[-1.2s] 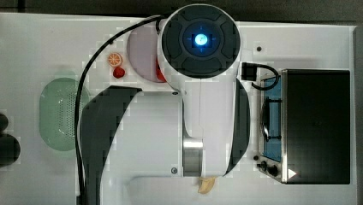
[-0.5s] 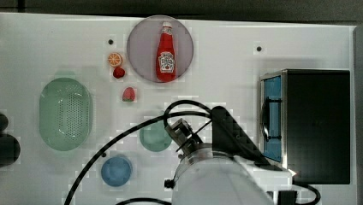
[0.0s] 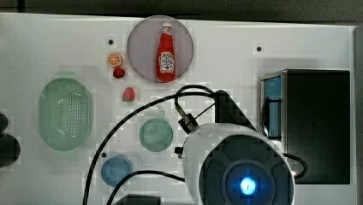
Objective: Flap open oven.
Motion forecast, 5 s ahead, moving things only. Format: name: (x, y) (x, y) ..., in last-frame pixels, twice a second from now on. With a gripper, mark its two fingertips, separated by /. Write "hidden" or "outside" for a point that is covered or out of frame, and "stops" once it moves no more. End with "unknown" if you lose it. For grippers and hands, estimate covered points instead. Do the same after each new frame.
blue oven door with black handle: (272, 119) (272, 119) (272, 119) (272, 119) (272, 119) (272, 119) (272, 119) (271, 119) (259, 118) (243, 117) (240, 117)
gripper: (206, 149)/(197, 137) (222, 146)/(213, 136) (261, 137)/(251, 131) (291, 129)/(280, 127) (291, 128)/(281, 126) (285, 124)/(275, 123) (280, 123)/(271, 123) (273, 121)/(263, 121) (250, 116)/(241, 117) (225, 118)/(218, 119) (218, 121)/(211, 121)

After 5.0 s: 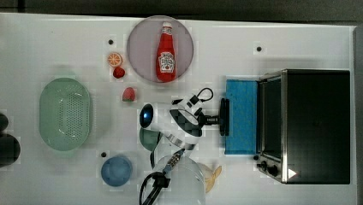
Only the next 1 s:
gripper: (218, 122)/(212, 122) (205, 115)/(198, 111) (202, 105)/(195, 98)

